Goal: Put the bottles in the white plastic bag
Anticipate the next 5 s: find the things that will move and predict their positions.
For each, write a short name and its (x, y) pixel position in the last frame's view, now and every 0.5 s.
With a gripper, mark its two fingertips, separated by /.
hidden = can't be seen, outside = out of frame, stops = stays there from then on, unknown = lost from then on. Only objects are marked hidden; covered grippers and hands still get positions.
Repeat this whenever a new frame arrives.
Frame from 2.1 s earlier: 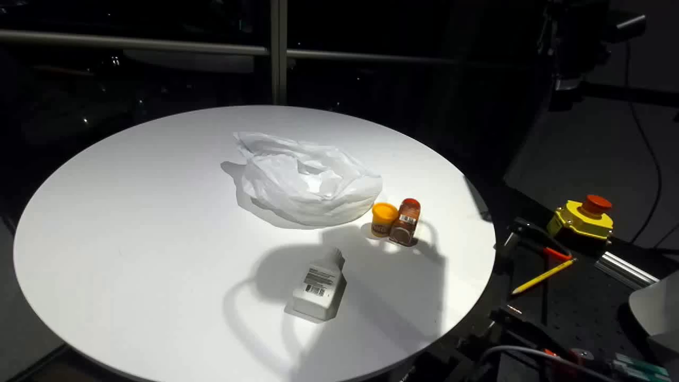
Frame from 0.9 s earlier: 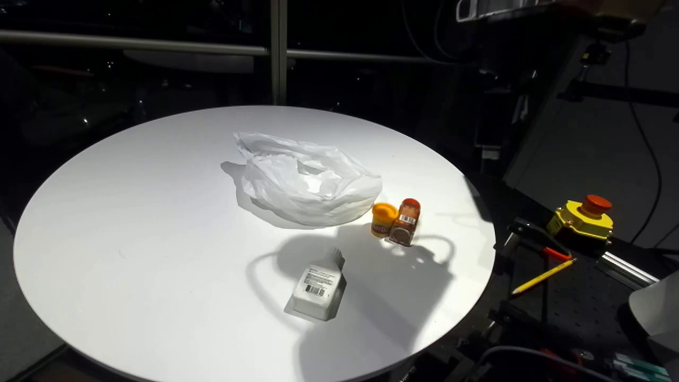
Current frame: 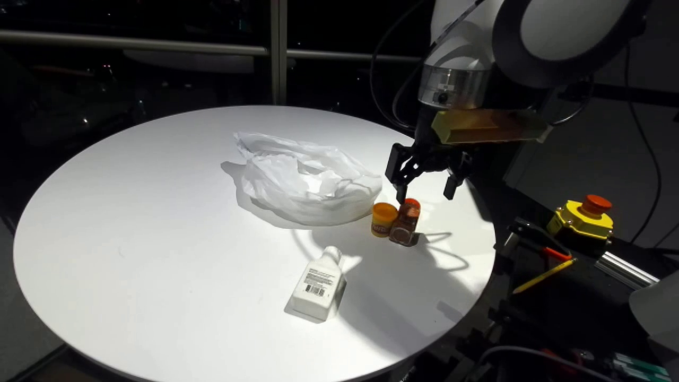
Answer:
red-capped spice bottle: (405, 222) (405, 222) (406, 222) (412, 225) (409, 216) (405, 177) (357, 163) (307, 150) (310, 143) (315, 163) (315, 184)
gripper: (445, 197)/(402, 202) (436, 203)/(392, 199) (435, 212)/(393, 203) (434, 225)/(402, 217) (425, 219)/(404, 213) (419, 172)/(397, 168) (329, 110)/(304, 103) (288, 128)/(263, 125) (322, 131)/(300, 133) (325, 160)/(304, 165) (325, 167)/(301, 175)

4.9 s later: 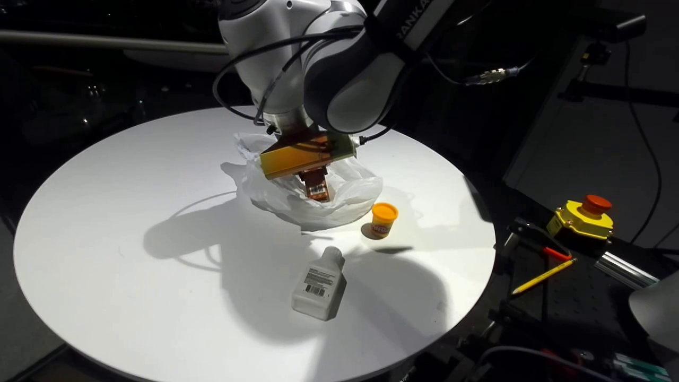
yellow Play-Doh tub: (383, 220) (383, 220) (383, 220) (384, 220) (385, 220) (386, 221) (387, 221) (390, 214) (392, 206) (338, 148) (311, 163)
gripper: (323, 171)/(303, 176) (344, 144)/(307, 157) (382, 135)/(347, 152) (405, 197)/(380, 222) (398, 213)/(375, 239) (396, 205)/(370, 230) (402, 196)/(373, 216) (398, 213)/(382, 225) (402, 205)/(385, 214) (347, 137)/(326, 142) (319, 157)/(298, 165)

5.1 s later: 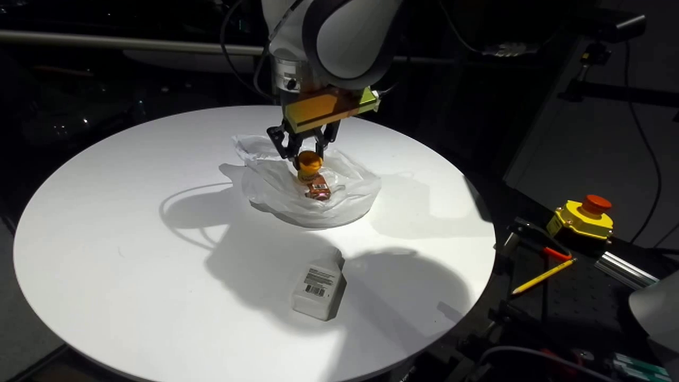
white plastic bag: (307, 183) (313, 183) (319, 183) (325, 183) stops
gripper: (318, 159)/(298, 166) (312, 158)/(292, 165) (313, 170)/(293, 178) (326, 163)/(299, 173) (337, 141)/(295, 149) (366, 193)/(319, 199) (371, 266)/(313, 271) (349, 306)/(287, 310) (324, 307)/(265, 307) (334, 294)/(279, 290) (339, 290)/(285, 286)

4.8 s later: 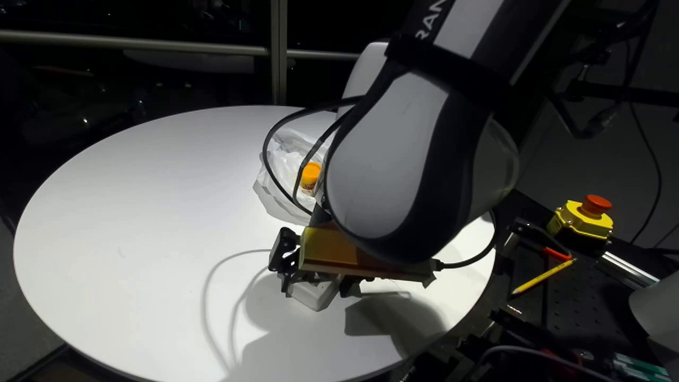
white bottle with barcode: (321, 279) (321, 278) (320, 281) (320, 224) (313, 156) (307, 143) (320, 153) (331, 165) (330, 167) (335, 168) (336, 169)
gripper: (340, 292)/(286, 289) (340, 279)/(287, 275) (338, 277)/(301, 277) (334, 231)/(300, 232) (330, 142)/(300, 144) (315, 134)/(287, 139) (328, 143)/(304, 152) (336, 154)/(316, 165) (331, 147)/(304, 164) (313, 136)/(280, 154) (307, 174)/(274, 187)

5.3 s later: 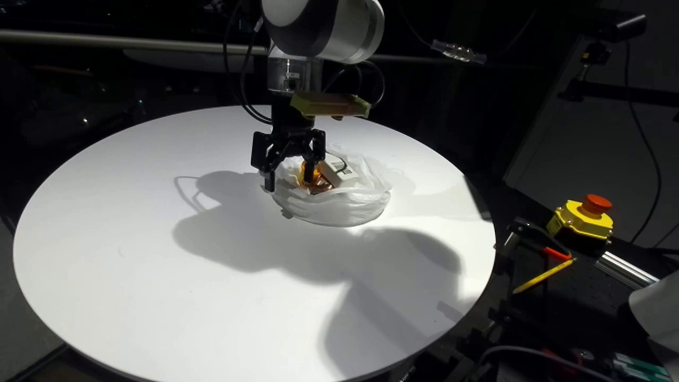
white plastic bag: (325, 183) (326, 183) (326, 182) (326, 182) (327, 181) (328, 179) (329, 172) (331, 162) (337, 151) (335, 141) (333, 130)
gripper: (308, 182)/(273, 191) (307, 187)/(269, 188) (312, 184)/(275, 179) (306, 188)/(268, 177) (296, 199)/(262, 189) (282, 191)/(270, 188) (281, 173)/(280, 172) (296, 126)/(295, 126) (314, 105)/(314, 106) (329, 73)/(328, 74) (349, 35)/(328, 49)

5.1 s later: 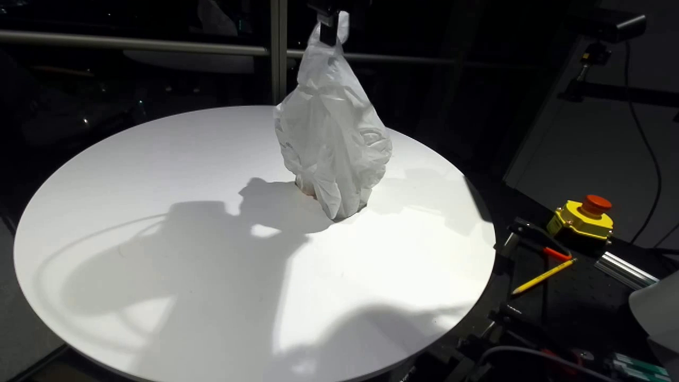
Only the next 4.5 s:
gripper: (356, 24)/(329, 40) outside (399, 67)/(359, 62) (382, 109)/(343, 100) (381, 123)/(342, 113) (369, 134)/(340, 126) (349, 127)/(342, 125) (339, 111)/(335, 109) (324, 31)/(320, 28) outside

